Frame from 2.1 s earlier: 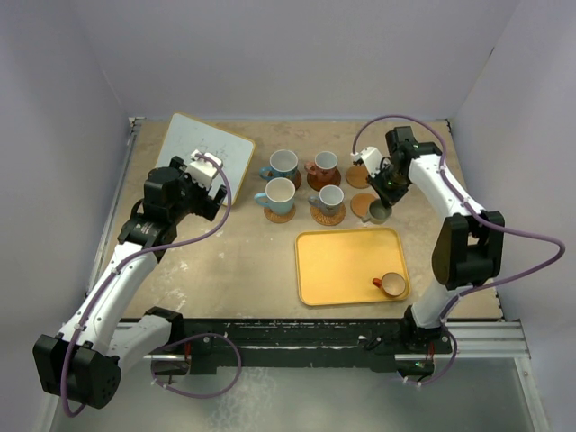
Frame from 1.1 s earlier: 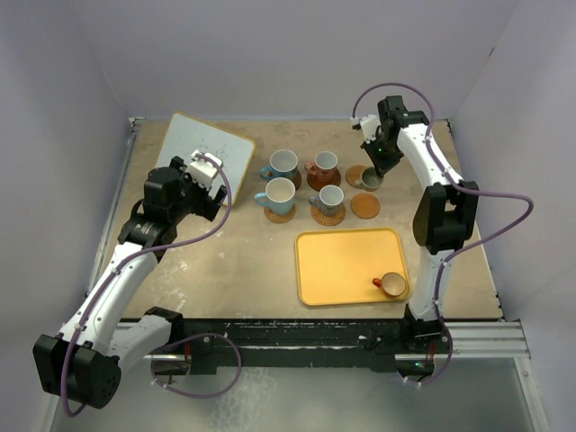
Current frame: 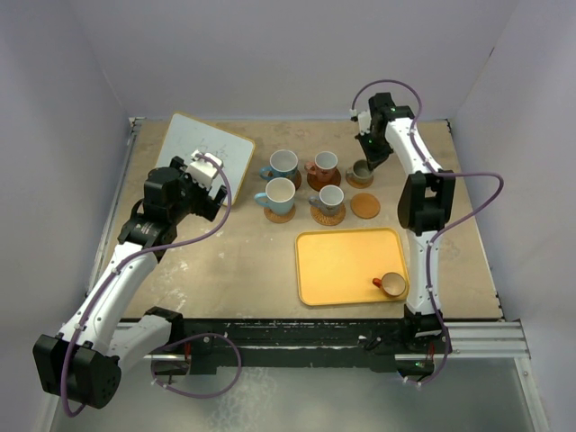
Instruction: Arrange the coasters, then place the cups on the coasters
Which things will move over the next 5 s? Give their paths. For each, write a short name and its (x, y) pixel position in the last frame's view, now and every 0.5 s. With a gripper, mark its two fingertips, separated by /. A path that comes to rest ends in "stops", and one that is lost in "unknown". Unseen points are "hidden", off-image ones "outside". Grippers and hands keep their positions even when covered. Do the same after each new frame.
robot's left gripper: (191, 177)/(220, 196) (191, 177)/(220, 196) (191, 177)/(220, 196) (191, 178)/(220, 196) (191, 177)/(220, 196) (191, 178)/(220, 196) (191, 178)/(220, 197) (191, 179)/(220, 198) (198, 176)/(225, 198) (206, 191)/(231, 211) (207, 189)/(232, 210)
robot's right gripper: (371, 168)/(372, 168) (370, 169)/(372, 169) (370, 171)/(371, 170) (370, 168)/(371, 168) (369, 170)/(371, 169) (368, 171)/(375, 168) (367, 160)/(388, 151) (384, 196)/(408, 182) (398, 255)/(420, 238) (399, 273)/(408, 262) (396, 281)/(400, 274)

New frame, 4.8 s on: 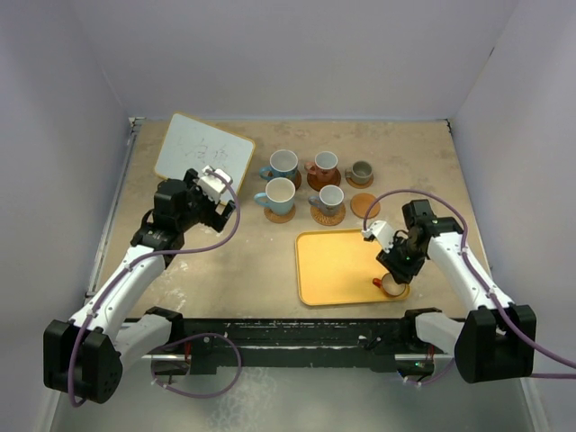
small orange cup: (392, 285) (392, 285) (392, 284) (388, 246) (381, 215) (374, 202) (370, 198) (368, 200) stops
robot's right gripper: (396, 281)/(401, 272) (395, 278)/(397, 275) (394, 277)/(395, 276) (393, 239)/(394, 238) (384, 205)/(384, 204) (374, 194)/(374, 193) (370, 188)/(370, 187) (367, 192)/(367, 191) (366, 194)/(366, 193) (365, 196)/(365, 189) (369, 187)/(371, 167)

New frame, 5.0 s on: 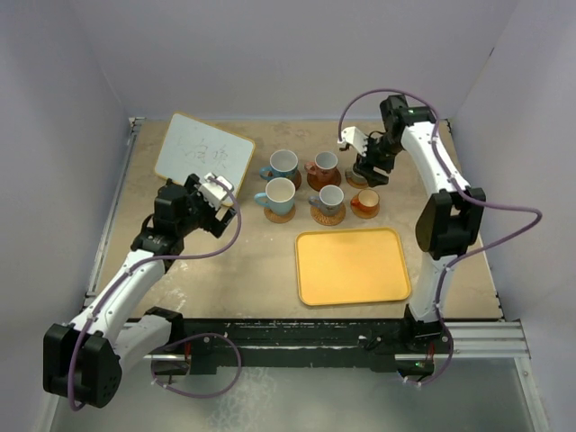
robot's left gripper: (206, 192)/(231, 214) (183, 183)/(212, 200) (160, 161)/(196, 174) (160, 161)/(198, 170) (164, 170)/(201, 179) (154, 171)/(192, 179) (153, 171)/(193, 180) stops
robot's right gripper: (369, 186)/(372, 166) (379, 187)/(394, 158) (391, 183)/(422, 162) (397, 197)/(432, 185) (402, 199)/(440, 190) (405, 200)/(444, 191) stops

